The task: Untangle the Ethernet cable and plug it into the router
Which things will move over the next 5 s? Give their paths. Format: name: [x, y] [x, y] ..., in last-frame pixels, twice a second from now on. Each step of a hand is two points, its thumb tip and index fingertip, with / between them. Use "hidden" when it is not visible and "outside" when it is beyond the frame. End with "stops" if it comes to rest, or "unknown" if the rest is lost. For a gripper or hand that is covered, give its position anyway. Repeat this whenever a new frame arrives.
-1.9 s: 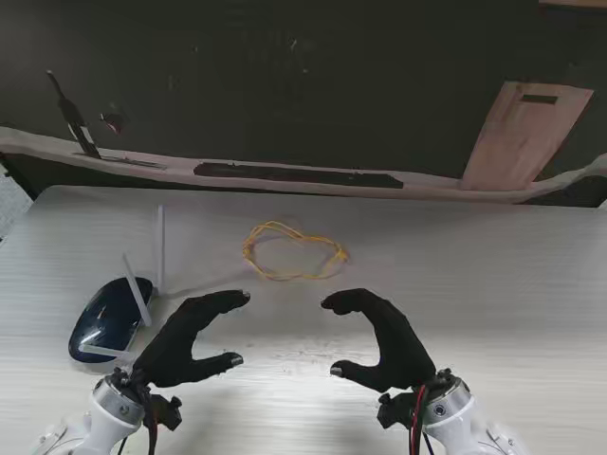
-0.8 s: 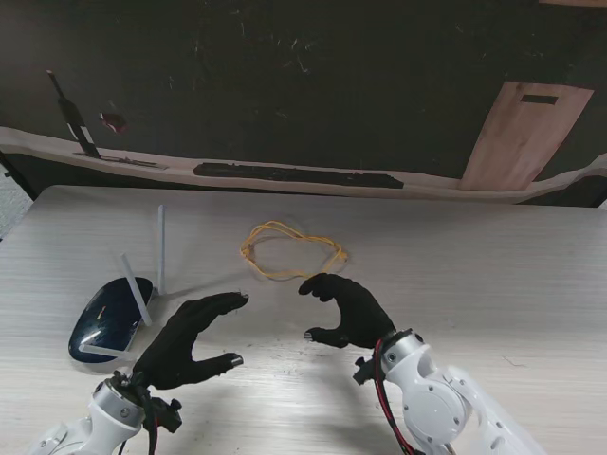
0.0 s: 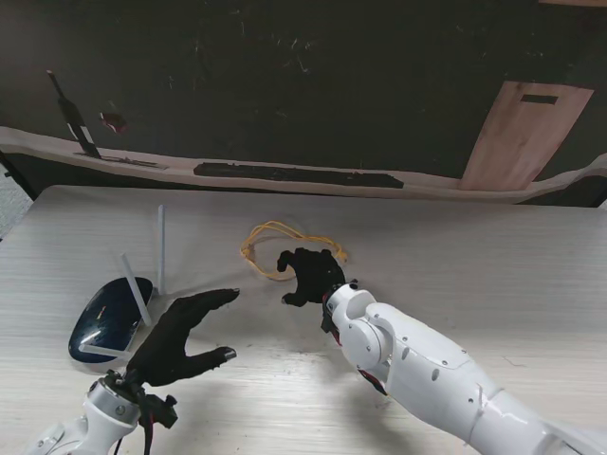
yellow Ethernet cable: [293, 250] [293, 251] [290, 254] [288, 257] [302, 264] [315, 271] [327, 278] [312, 272] [299, 272] [288, 294] [289, 299]
left hand: [234, 354]/[238, 292] [230, 353]/[235, 294] [230, 352]/[236, 295] [230, 352]/[237, 297] [231, 350]/[237, 298] [232, 348]/[238, 299] [233, 347]/[238, 300] [249, 340]/[247, 291] [264, 338]/[260, 283] [285, 350]/[290, 278] [289, 346]/[305, 294]
right hand: [283, 300]/[280, 269] [280, 290]/[277, 266] [279, 291]/[275, 272] [278, 291]/[274, 278] [294, 278]/[290, 268] [310, 266]/[306, 258] [324, 254]/[322, 249] [316, 244]/[314, 238] [307, 239]/[305, 233] [292, 251]/[290, 244] [290, 252]/[288, 246]

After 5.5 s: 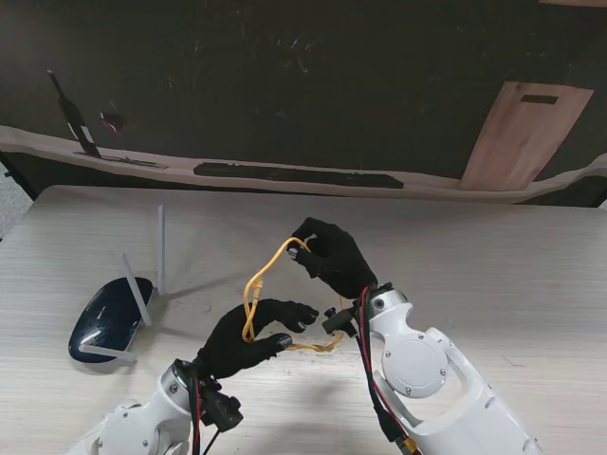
yellow Ethernet cable: [291, 300] [284, 312] [277, 325] [277, 326] [281, 322] [288, 316] [294, 308] [299, 302] [305, 298] [308, 310] [308, 321]
left hand: [289, 339]/[316, 314] [277, 336]/[294, 320] [264, 333]/[271, 326] [251, 325]/[254, 319] [236, 316]/[238, 308] [231, 313]/[234, 304] [223, 310]/[223, 302] [218, 310]/[217, 302] [222, 308]/[219, 299] [214, 304]/[211, 297] [222, 307]/[221, 301]
right hand: [291, 251]/[289, 246] [300, 262]/[299, 261] [310, 274]/[309, 278] [326, 284]/[327, 289] [343, 295]/[348, 299] [364, 283]/[367, 290] [380, 274]/[383, 282] [394, 266]/[398, 277] [409, 260]/[412, 274] [404, 265]/[410, 277] [388, 275]/[395, 285]

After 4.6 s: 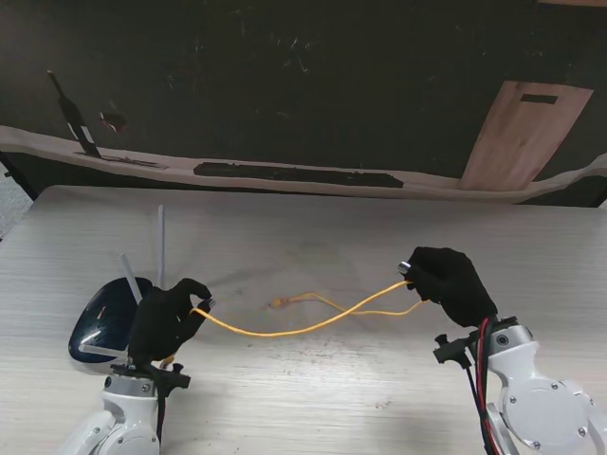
yellow Ethernet cable: [308, 314] [308, 324] [311, 334] [318, 339] [317, 339] [307, 346] [307, 347] [307, 349] [307, 350] [314, 353] [322, 353]
left hand: [211, 303]/[209, 297] [225, 308]/[225, 302] [236, 318]/[237, 313] [232, 331]/[234, 327] [230, 333]/[232, 328] [233, 339]/[235, 335] [235, 339]/[237, 334] [238, 341]/[240, 335] stops
right hand: [401, 266]/[408, 279] [384, 278]/[390, 286] [378, 307]/[388, 303] [376, 340]/[378, 327] [385, 357]/[377, 318] [371, 344]/[360, 302] [326, 314]/[316, 279] [291, 302]/[282, 271] [272, 302]/[262, 277] [267, 305]/[262, 291] [287, 289]/[287, 282]

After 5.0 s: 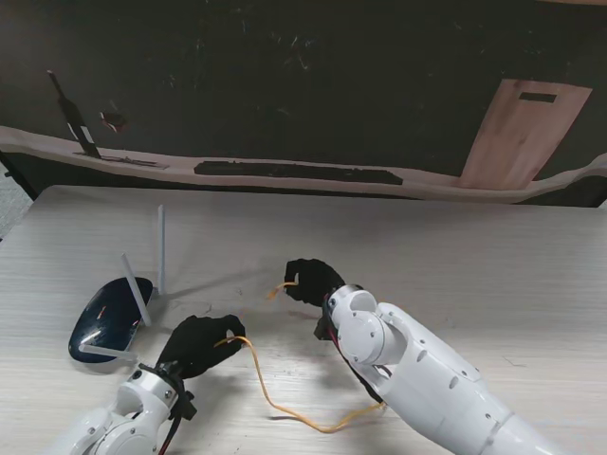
yellow Ethernet cable: [322, 353] [327, 353] [325, 356] [318, 368] stops
left hand: [241, 342]/[244, 336] [255, 337]/[254, 313] [256, 328]/[256, 290] [261, 329]/[264, 293] [258, 324]/[262, 301] [257, 319]/[261, 307] [255, 320]/[259, 311] [253, 324]/[257, 316] stops
right hand: [287, 289]/[287, 282] [305, 273]/[305, 268] [297, 283]/[297, 278] [282, 307]/[280, 302] [273, 314]/[274, 307] [273, 315]/[275, 309] [274, 316]/[276, 310] [277, 322]/[274, 308] [280, 324]/[272, 303] [279, 322]/[268, 295] [270, 323]/[259, 299]

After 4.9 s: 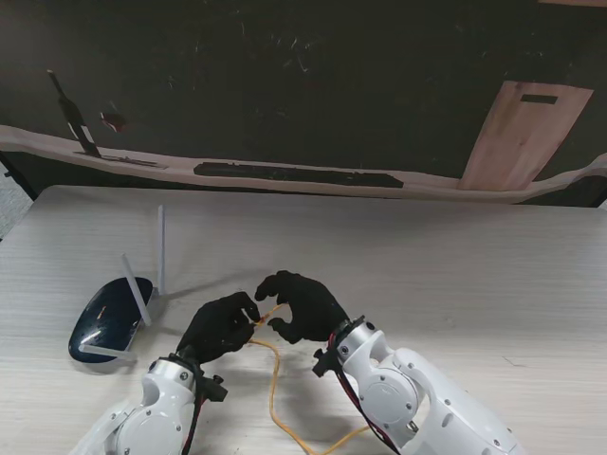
left hand: [254, 326]/[258, 318] [256, 327]/[260, 320] [257, 326]/[260, 320] [257, 326]/[260, 320] [255, 325]/[260, 319] [255, 319]/[259, 304] [264, 339]/[268, 302] [271, 337]/[273, 302] [274, 333]/[276, 317] [274, 332]/[273, 321] [270, 332]/[268, 322]
right hand: [269, 322]/[258, 298] [275, 324]/[266, 307] [274, 323]/[267, 313] [272, 322]/[267, 315] [274, 322]/[270, 316] [280, 317]/[276, 311] [284, 314]/[278, 307] [283, 314]/[277, 307] [283, 315]/[276, 308] [278, 318]/[273, 305] [273, 326]/[268, 301]

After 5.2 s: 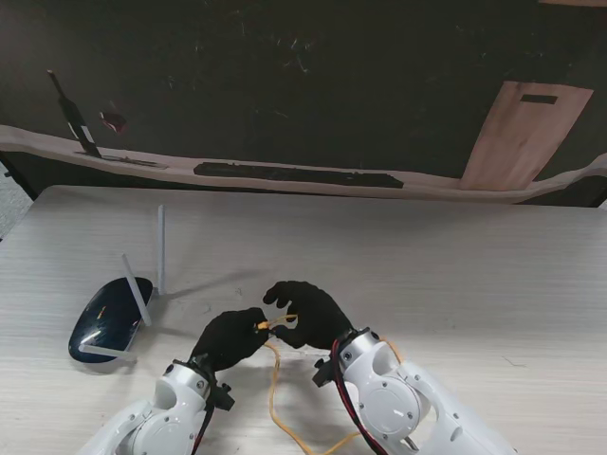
yellow Ethernet cable: [320, 370] [322, 367] [325, 364] [325, 364] [327, 363] [330, 363] [329, 364] stops
left hand: [268, 333]/[266, 322] [270, 333]/[266, 322] [273, 335]/[269, 324] [275, 336]/[270, 325] [275, 335]/[271, 320] [267, 332]/[272, 307] [276, 323]/[280, 309] [275, 321]/[280, 312] [276, 320]/[279, 312] [277, 319]/[278, 311] [277, 313]/[277, 298]
right hand: [272, 330]/[266, 300] [275, 332]/[267, 311] [279, 329]/[275, 316] [279, 331]/[275, 320] [283, 326]/[280, 318] [293, 316]/[291, 309] [288, 319]/[287, 312] [286, 321]/[285, 314] [285, 323]/[284, 317] stops

